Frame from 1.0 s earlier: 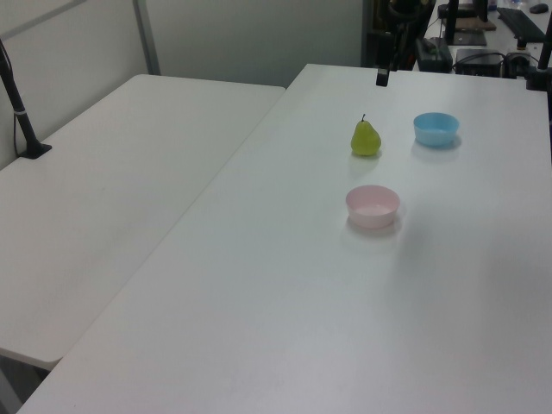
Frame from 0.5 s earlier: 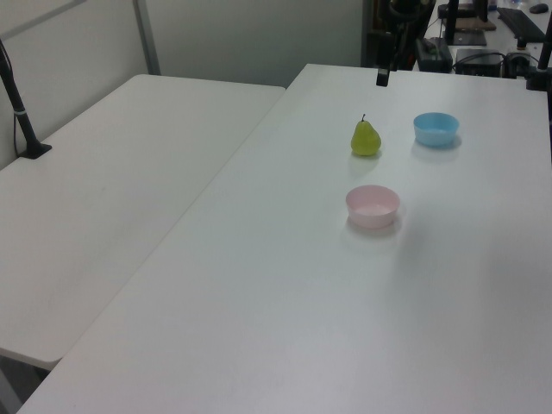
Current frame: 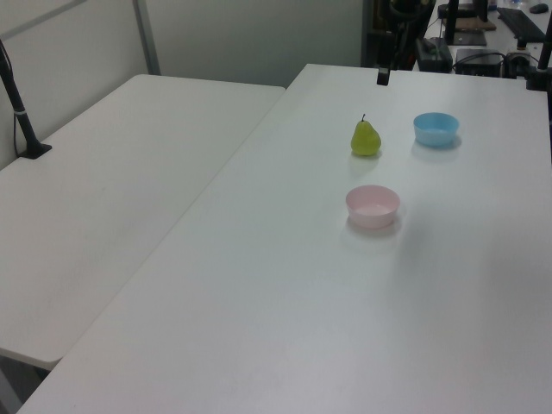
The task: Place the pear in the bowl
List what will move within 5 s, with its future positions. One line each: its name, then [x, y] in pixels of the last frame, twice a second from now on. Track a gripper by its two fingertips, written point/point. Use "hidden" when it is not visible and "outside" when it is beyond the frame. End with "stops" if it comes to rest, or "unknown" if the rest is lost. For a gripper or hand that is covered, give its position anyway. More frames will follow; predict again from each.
green pear: [366, 140] [366, 140] [366, 140] [366, 140] [365, 140] [363, 138] [360, 127] [358, 92] [364, 76] [376, 93] [377, 146]
gripper: [392, 71]/[382, 85] [395, 62]/[399, 77] [394, 69]/[397, 88] [368, 104]/[368, 123] [367, 126]/[366, 145] [368, 139]/[367, 154] [365, 129]/[364, 144] [362, 96]/[360, 109] [368, 81]/[364, 93] [387, 101]/[386, 113] [386, 152]/[388, 166]

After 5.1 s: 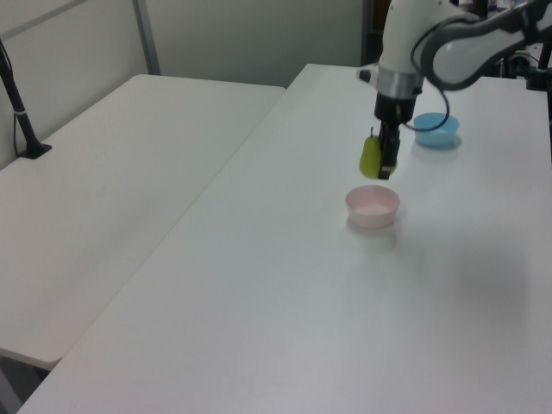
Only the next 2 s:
green pear: [377, 159] [369, 187] [372, 198] stops
gripper: [383, 162]/[384, 178] [373, 194]/[374, 211] [372, 187]/[373, 209] [377, 150]/[377, 169] [391, 85]/[383, 100]

